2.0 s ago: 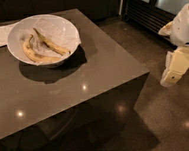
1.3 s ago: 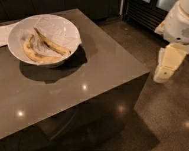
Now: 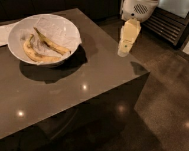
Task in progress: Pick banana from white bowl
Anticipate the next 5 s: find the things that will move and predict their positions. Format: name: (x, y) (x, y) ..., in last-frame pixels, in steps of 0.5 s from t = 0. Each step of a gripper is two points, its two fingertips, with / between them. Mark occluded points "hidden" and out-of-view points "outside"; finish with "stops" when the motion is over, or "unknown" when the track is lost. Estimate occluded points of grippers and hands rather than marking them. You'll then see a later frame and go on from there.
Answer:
robot gripper: (122, 55)/(123, 20) (120, 53)/(122, 18) (111, 50)/(113, 16) (98, 46)/(100, 14) (89, 43)/(92, 12) (81, 39)/(84, 11) (70, 35)/(73, 10) (65, 35)/(70, 12) (64, 35)/(70, 15) (61, 37)/(67, 18) (58, 40)/(64, 20)

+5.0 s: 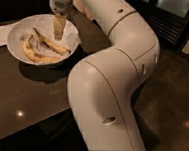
robot gripper: (58, 40)/(64, 20) (55, 42)/(61, 23) (52, 46)/(57, 27) (51, 49)/(55, 29) (51, 50)/(55, 31) (50, 51)/(55, 33) (50, 52)/(55, 35) (51, 52)/(55, 35) (52, 52)/(55, 36) (52, 53)/(56, 37) (53, 53)/(56, 38)

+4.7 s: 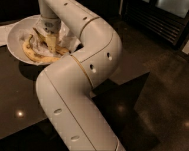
straighter bruised banana: (51, 45) (51, 45) (51, 45) (51, 45) (51, 44) (51, 44) (51, 41) (51, 39) (52, 37) (53, 34) (54, 32)
robot gripper: (53, 53)/(56, 37) (53, 54)/(56, 38) (54, 52)/(56, 42) (54, 52)/(56, 44) (54, 50)/(56, 44) (54, 49)/(56, 42) (55, 46)/(56, 40) (55, 44)/(56, 37) (56, 42)/(57, 36) (57, 40)/(59, 33) (58, 37)/(61, 30)

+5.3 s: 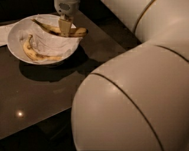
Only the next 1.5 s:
straighter bruised banana: (61, 31) (68, 32) (75, 31) (81, 29)
robot gripper: (65, 37)/(67, 30) (71, 37)/(74, 30) (78, 36)/(80, 29) (84, 35)/(86, 28)

